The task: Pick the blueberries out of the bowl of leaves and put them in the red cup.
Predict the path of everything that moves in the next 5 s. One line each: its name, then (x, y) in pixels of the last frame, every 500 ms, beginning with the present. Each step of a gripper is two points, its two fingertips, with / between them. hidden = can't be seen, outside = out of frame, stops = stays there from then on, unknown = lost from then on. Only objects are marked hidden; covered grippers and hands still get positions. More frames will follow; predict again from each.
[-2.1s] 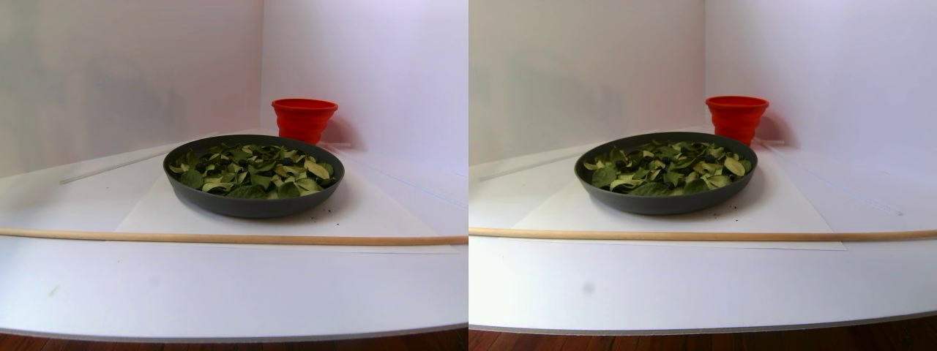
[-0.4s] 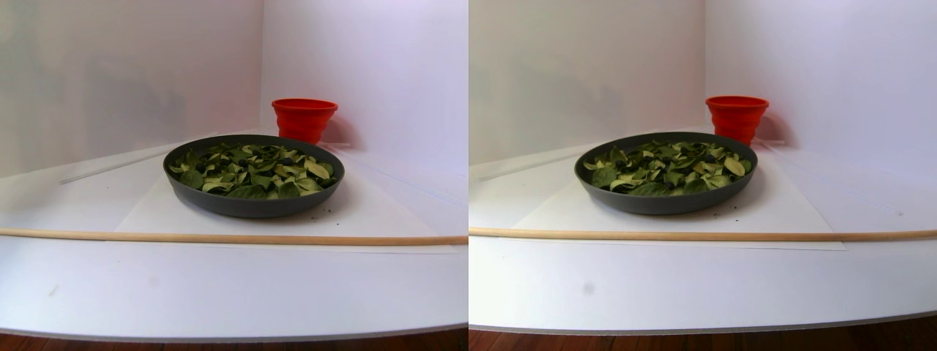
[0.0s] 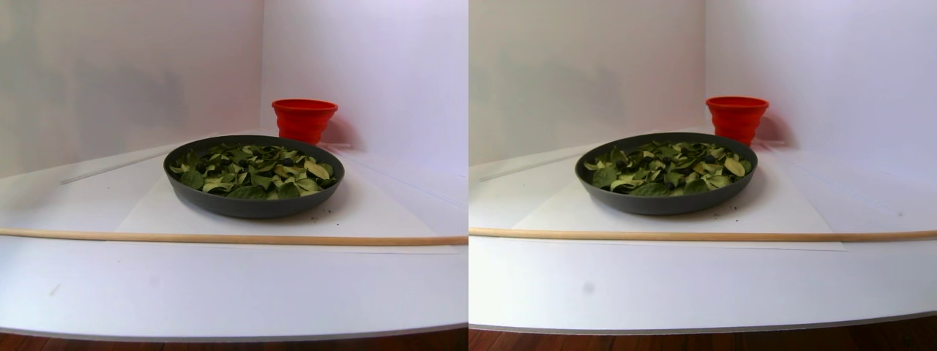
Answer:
black gripper with pink fingertips: outside outside outside outside outside outside (240, 49)/(275, 45) (243, 80)/(277, 77) (240, 105)/(274, 104) (242, 121)/(274, 121) (243, 151)/(275, 151)

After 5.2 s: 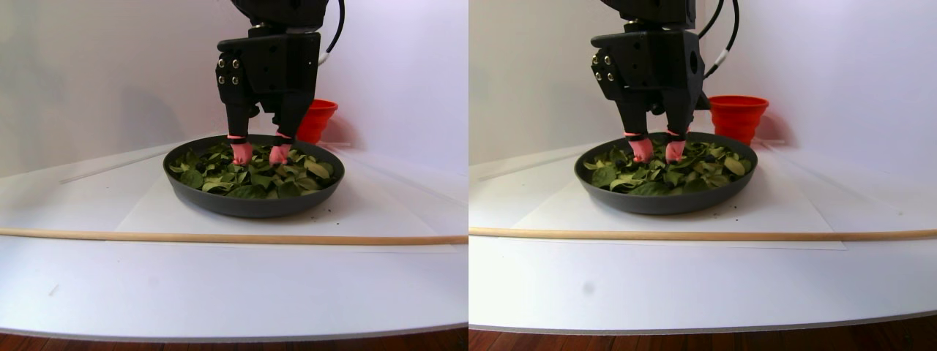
dark blueberry: hidden hidden hidden hidden hidden hidden hidden hidden (258, 187) (265, 177) (270, 159)
black gripper with pink fingertips: (243, 162)/(275, 162) (246, 172)/(277, 173) (248, 179)/(278, 180) (249, 184)/(277, 186) (246, 185)/(273, 188) (245, 186)/(271, 191) (245, 187)/(270, 195) (244, 187)/(269, 195) (247, 186)/(269, 193) (253, 180)/(275, 183) (258, 164)/(280, 165)

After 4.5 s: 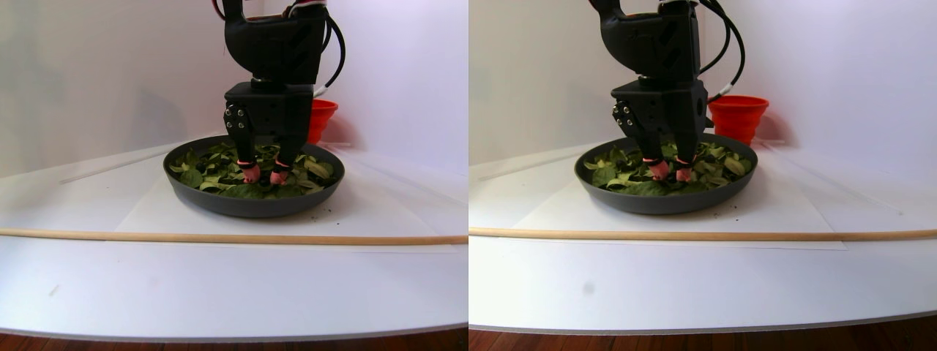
dark blueberry: (265, 177) (270, 159) (280, 150) (286, 140) (293, 121) (294, 111) (299, 104) (303, 97) (307, 95) hidden hidden
black gripper with pink fingertips: (253, 180)/(275, 183) (258, 164)/(280, 165) (269, 154)/(290, 154) (276, 142)/(297, 140) (283, 124)/(302, 123) (284, 113)/(305, 111) (288, 106)/(307, 104) (293, 100)/(311, 98) stops

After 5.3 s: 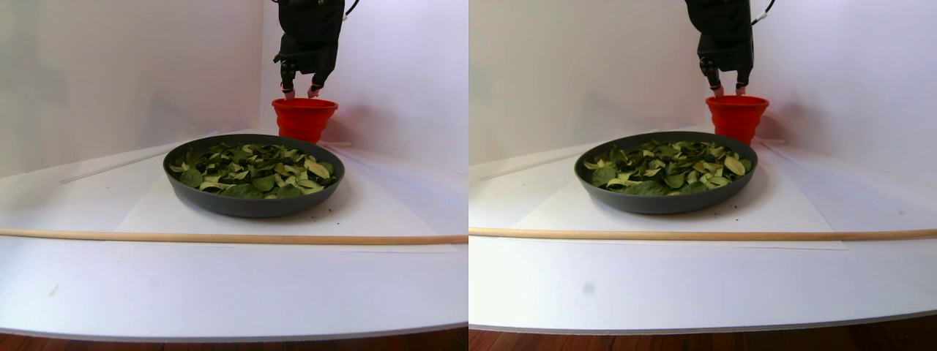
black gripper with pink fingertips: (290, 98)/(312, 97) (286, 91)/(307, 88) (284, 110)/(307, 108) (282, 114)/(307, 111) (278, 127)/(304, 125) (277, 132)/(303, 132) (277, 143)/(303, 144) (277, 154)/(303, 155) (275, 157)/(302, 159) (275, 161)/(302, 163) (276, 163)/(302, 166)

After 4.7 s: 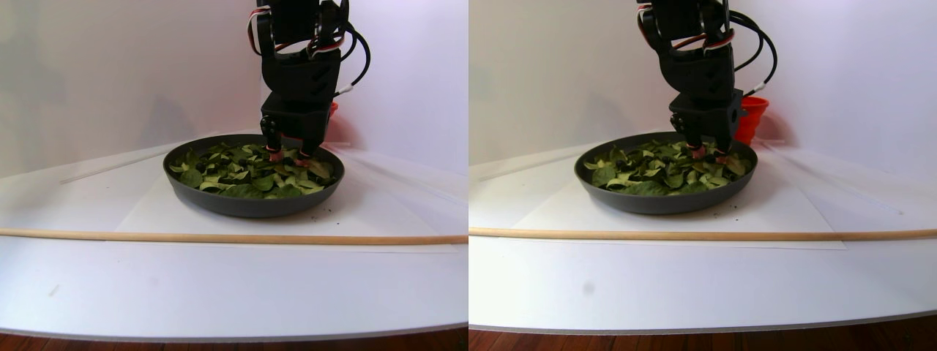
dark blueberry: hidden hidden hidden hidden hidden (291, 155) (290, 145) (290, 129) (291, 111) (295, 96) (298, 88)
black gripper with pink fingertips: (275, 162)/(302, 165) (276, 164)/(302, 167) (277, 166)/(302, 169) (278, 166)/(302, 169) (280, 162)/(302, 165) (281, 155)/(302, 158) (280, 146)/(300, 146) (281, 132)/(300, 130) (281, 114)/(302, 113) (285, 100)/(304, 98) (289, 92)/(307, 90)

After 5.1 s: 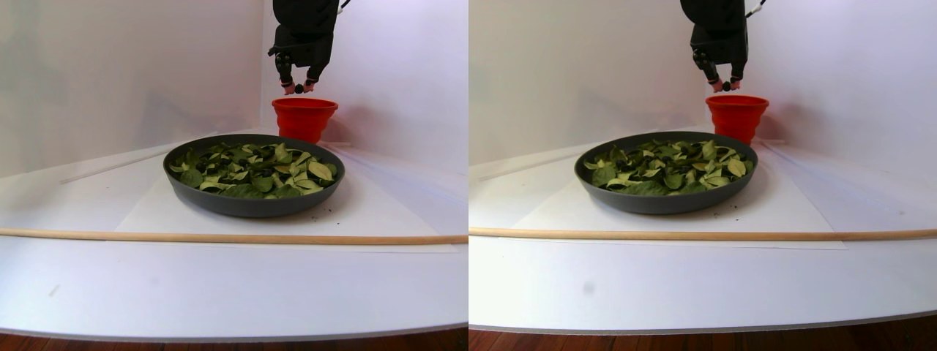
black gripper with pink fingertips: (290, 92)/(307, 91) (289, 94)/(307, 92) (287, 95)/(307, 92) (280, 92)/(300, 89) (272, 92)/(291, 89) (263, 105)/(284, 102) (253, 120)/(275, 117) (247, 118)/(269, 117) (246, 133)/(269, 132) (247, 137)/(270, 136) (247, 142)/(271, 141)

